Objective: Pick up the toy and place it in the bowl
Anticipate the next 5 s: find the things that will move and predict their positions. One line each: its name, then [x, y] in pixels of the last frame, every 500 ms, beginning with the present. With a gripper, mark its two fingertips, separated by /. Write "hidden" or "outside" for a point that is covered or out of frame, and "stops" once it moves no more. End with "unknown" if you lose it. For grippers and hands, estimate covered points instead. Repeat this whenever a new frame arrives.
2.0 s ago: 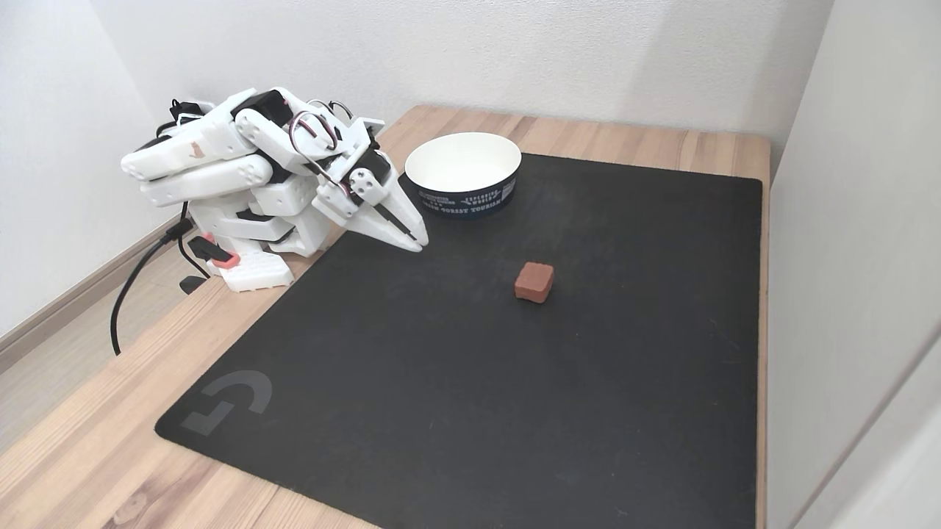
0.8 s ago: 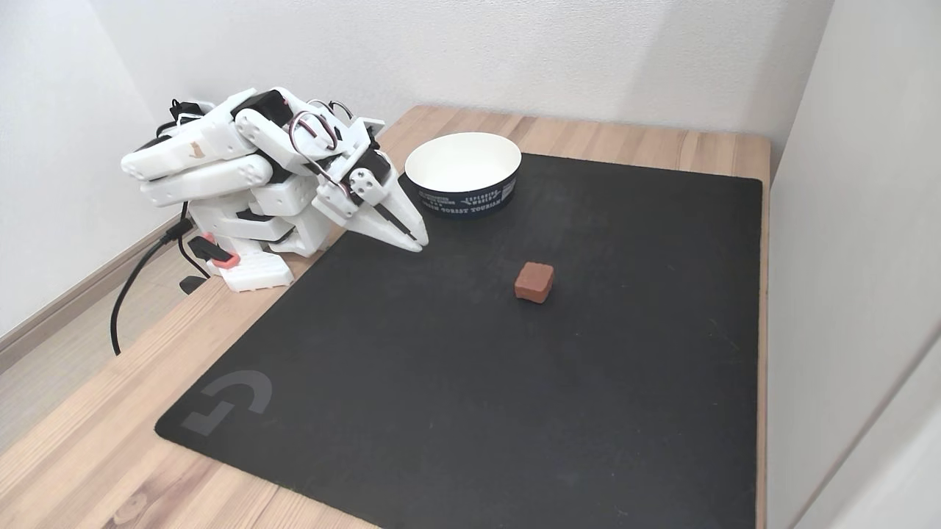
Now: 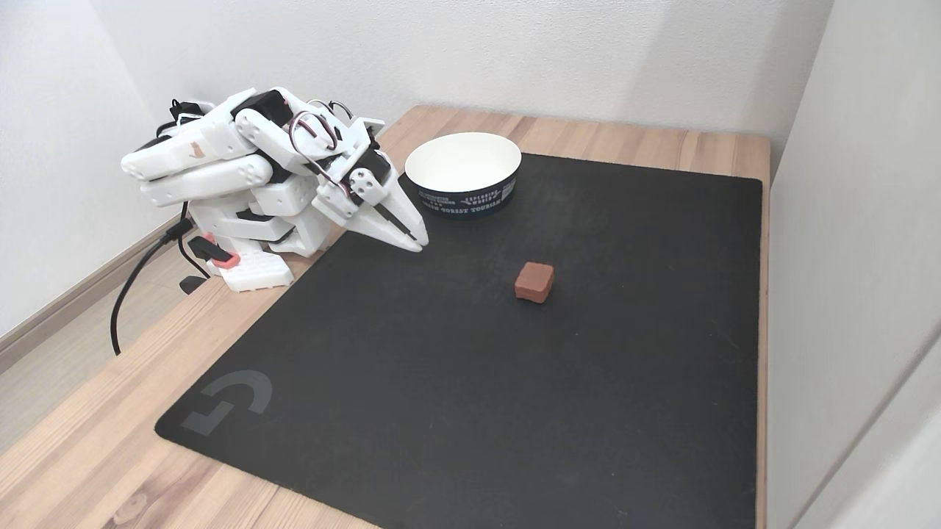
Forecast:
gripper: [424, 250]/[425, 250] [424, 250]/[425, 250] [424, 250]/[425, 250] [431, 234]/[431, 234] [474, 215]/[474, 215] [500, 259]/[500, 259] [539, 270]/[539, 270] [521, 266]/[521, 266] [520, 267]/[521, 267] [519, 270]/[549, 274] [511, 278]/[542, 284]

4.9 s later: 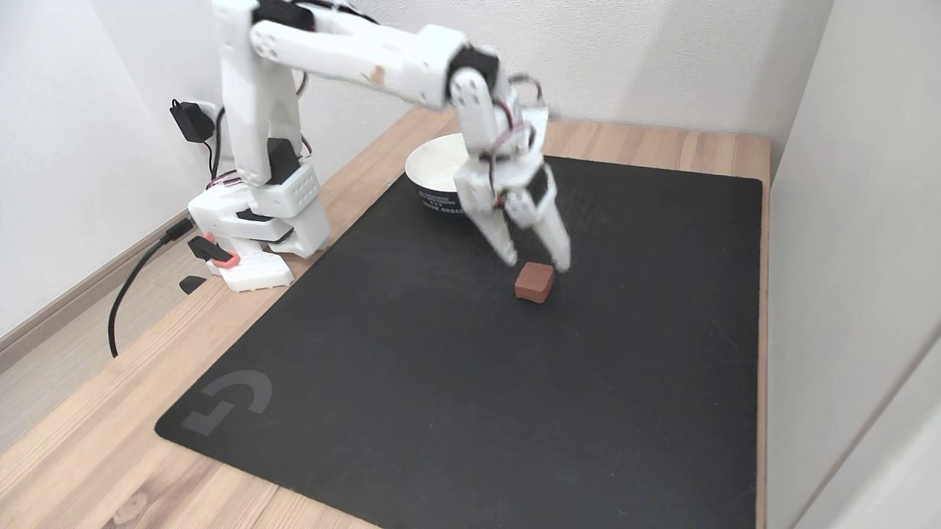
reddish-brown toy block: [534, 282] [529, 281] [522, 278] [512, 194] [493, 131] [455, 147] [480, 174] stops
gripper: [516, 269]/[547, 273] [507, 292]/[537, 300] [509, 296]/[519, 299] [536, 216]/[547, 213] [485, 150]/[494, 144] [446, 167]/[454, 162] [457, 169]/[476, 154] [490, 154]/[493, 152] [470, 240]/[470, 240] [424, 267]/[424, 267] [406, 265]/[406, 265]

